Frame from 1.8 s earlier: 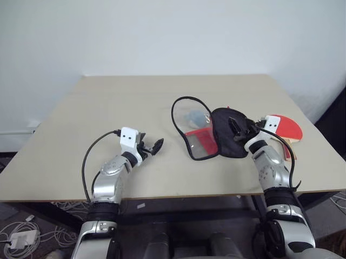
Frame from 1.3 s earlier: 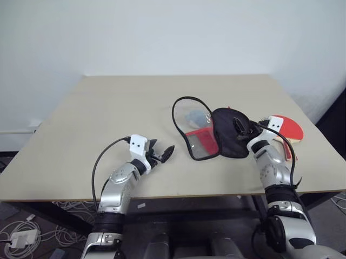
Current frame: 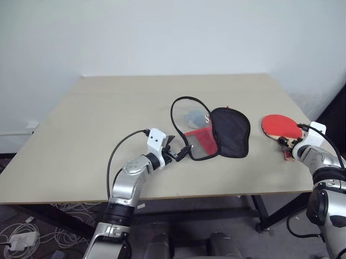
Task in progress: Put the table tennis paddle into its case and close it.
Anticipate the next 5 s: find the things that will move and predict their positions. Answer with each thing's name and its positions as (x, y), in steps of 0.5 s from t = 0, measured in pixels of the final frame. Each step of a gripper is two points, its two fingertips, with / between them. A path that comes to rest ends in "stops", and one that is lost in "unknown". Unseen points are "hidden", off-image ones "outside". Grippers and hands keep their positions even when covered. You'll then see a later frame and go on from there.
red table tennis paddle: (283, 132) (281, 132) (272, 120) (262, 105) (245, 113) (233, 125) (230, 128) (231, 128) (231, 128) (232, 130) (237, 139)
red and black paddle case: (211, 130) (211, 130) (210, 130) (209, 129) (211, 129) (212, 129) (212, 130) (212, 131) (212, 132) (212, 132) (217, 140)
left gripper: (175, 136)/(192, 146) (174, 136)/(191, 146) (174, 135)/(190, 145) (173, 134)/(190, 144) (175, 134)/(191, 144) (175, 133)/(191, 144) (175, 133)/(191, 143) (174, 133)/(189, 143) (173, 133)/(188, 142) (171, 132)/(186, 141) (162, 127)/(179, 135)
right gripper: (277, 138)/(291, 136) (272, 142)/(286, 140) (265, 131)/(276, 130) (257, 117)/(266, 115) (239, 125)/(247, 123) (225, 136)/(234, 134) (226, 140)/(236, 136) (234, 143)/(242, 136) (241, 146)/(249, 135) (241, 151)/(247, 143) (247, 166)/(247, 159)

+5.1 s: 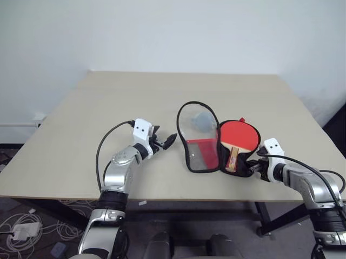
red table tennis paddle: (238, 141) (244, 160) (243, 156) stops
red and black paddle case: (218, 141) (221, 163) (222, 162) (223, 161) (241, 162) (245, 162) stops
blue and white plush keychain: (203, 121) (205, 131) (204, 130) (204, 130) (206, 130) stops
left gripper: (160, 126)/(177, 133) (158, 125)/(176, 133) (165, 131)/(181, 140) (181, 146)/(192, 160) (226, 139)/(239, 157) (222, 142)/(237, 154) (219, 151)/(233, 156) (225, 152)/(237, 157) (234, 158)/(244, 162) (234, 161)/(243, 165) (229, 166)/(232, 168)
right gripper: (248, 169)/(247, 162) (256, 185)/(258, 183) (253, 164)/(264, 160) (250, 135)/(267, 133) (281, 82)/(292, 88) (273, 91)/(287, 100) (257, 117)/(275, 118) (261, 125)/(281, 123) (265, 129)/(286, 126) stops

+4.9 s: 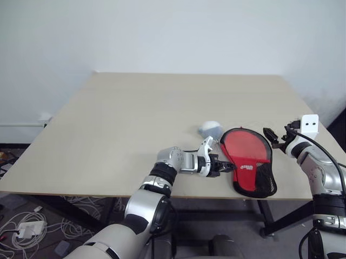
red table tennis paddle: (247, 153) (231, 159) (216, 165) (212, 166) stops
red and black paddle case: (249, 161) (232, 167) (215, 173) (211, 174) stops
blue and white plush keychain: (210, 130) (202, 132) (194, 133) (192, 133) (190, 133) (190, 133) (190, 133) (189, 133) (189, 133) (191, 133) (185, 135)
left gripper: (233, 165)/(236, 167) (211, 170)/(215, 173) (190, 176)/(193, 179) (183, 168)/(190, 172) (200, 160)/(211, 167) (210, 156)/(221, 170) (207, 158)/(218, 172) stops
right gripper: (263, 128)/(284, 126) (261, 128)/(282, 126) (259, 127)/(280, 126) (253, 124)/(273, 122) (243, 117)/(263, 115) (224, 113)/(240, 111) (191, 115)/(202, 114) (184, 133)/(197, 129) (189, 129)/(196, 127) (196, 125)/(201, 123) (182, 128)/(189, 127)

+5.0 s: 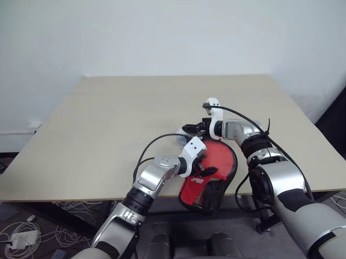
red table tennis paddle: (211, 165) (211, 165) (211, 165) (212, 165) (216, 167) (220, 169) (223, 170) stops
red and black paddle case: (209, 174) (209, 174) (209, 174) (210, 175) (215, 176) (218, 178) (221, 179) stops
blue and white plush keychain: (185, 135) (197, 130) (208, 125) (234, 129) (257, 144) (265, 166) (268, 180) (267, 184) (266, 186) (266, 188) (269, 190)
right gripper: (182, 128)/(189, 127) (194, 126)/(200, 126) (206, 125)/(211, 124) (232, 129)/(238, 128) (256, 145)/(261, 143) (263, 169)/(270, 166) (266, 183)/(275, 179) (264, 187)/(274, 182) (259, 188)/(276, 180) (258, 189)/(273, 180) (260, 189)/(272, 182)

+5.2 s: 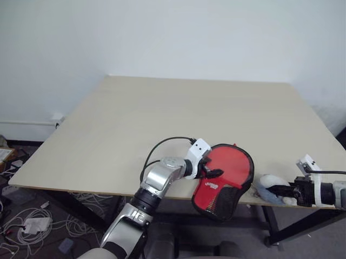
red table tennis paddle: (225, 172) (227, 175) (229, 178) (226, 176) (226, 179) (223, 179) (223, 175) (225, 176) (230, 179) (232, 180) (233, 181)
red and black paddle case: (223, 181) (226, 184) (226, 187) (223, 186) (221, 187) (219, 187) (219, 181) (221, 182) (226, 187) (228, 188) (229, 189)
blue and white plush keychain: (274, 190) (272, 206) (272, 212) (273, 194) (261, 214) (238, 213) (252, 215) (257, 221) (250, 232) (257, 240) (257, 239)
left gripper: (211, 160)/(224, 172) (214, 161)/(226, 173) (215, 161)/(227, 174) (212, 161)/(225, 174) (214, 162)/(225, 175) (214, 161)/(223, 177) (224, 164)/(230, 181) (225, 162)/(231, 179) (218, 159)/(229, 173) (219, 159)/(229, 173) (221, 156)/(228, 172)
right gripper: (266, 189)/(275, 184) (263, 206)/(273, 199) (263, 213)/(274, 206) (266, 194)/(275, 190) (253, 215)/(264, 207) (232, 213)/(243, 206) (246, 216)/(256, 210) (251, 224)/(261, 217) (245, 237)/(255, 225) (253, 247)/(263, 230) (252, 247)/(263, 229)

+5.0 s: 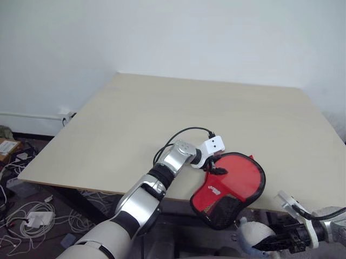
red table tennis paddle: (233, 181) (230, 179) (229, 177) (229, 176) (226, 174) (223, 171) (227, 155) (239, 135) (241, 131) (237, 133) (240, 133)
red and black paddle case: (229, 189) (225, 187) (224, 186) (224, 185) (223, 183) (221, 180) (225, 162) (235, 139) (235, 134) (232, 135) (235, 135)
blue and white plush keychain: (257, 239) (212, 227) (216, 219) (226, 216) (221, 215) (224, 214) (226, 206) (234, 176) (234, 162) (230, 161) (233, 160)
left gripper: (221, 156)/(228, 172) (217, 156)/(224, 170) (204, 156)/(211, 170) (197, 160)/(205, 173) (192, 158)/(200, 171) (186, 155)/(195, 167) (184, 155)/(193, 166) (184, 156)/(193, 167) (180, 153)/(190, 163) (173, 142)/(183, 152) (171, 143)/(182, 154)
right gripper: (252, 247)/(263, 229) (261, 201)/(259, 185) (231, 152)/(242, 149) (244, 151)/(259, 149) (246, 155)/(256, 152) (245, 154)/(252, 152) (249, 140)/(254, 138) (263, 123)/(267, 122) (257, 126)/(262, 123) (232, 129)/(243, 125) (223, 130)/(234, 125)

